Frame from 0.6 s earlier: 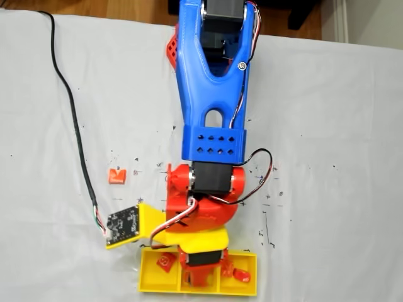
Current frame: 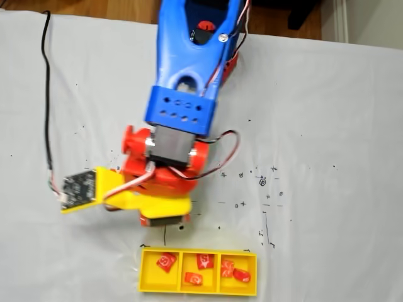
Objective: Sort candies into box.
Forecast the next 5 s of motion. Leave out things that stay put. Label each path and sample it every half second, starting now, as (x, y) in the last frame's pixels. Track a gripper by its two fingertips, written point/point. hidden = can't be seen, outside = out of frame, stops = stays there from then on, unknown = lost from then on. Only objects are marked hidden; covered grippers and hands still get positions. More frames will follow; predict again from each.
gripper: (165, 240)/(165, 240) (120, 206)/(128, 205) (107, 192)/(146, 185) (109, 189)/(144, 182) (116, 196)/(149, 190) (116, 201)/(148, 196) (114, 208)/(128, 207) (122, 227)/(138, 227) (160, 264)/(176, 264) (167, 287)/(183, 287) (167, 286)/(183, 286)

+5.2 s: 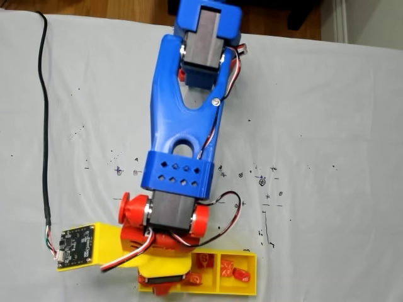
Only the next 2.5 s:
gripper: (167, 286)/(192, 285) (167, 282)/(216, 280) (166, 270)/(168, 270) (186, 227)/(186, 227) (209, 171)/(209, 170) (209, 164)/(209, 164)

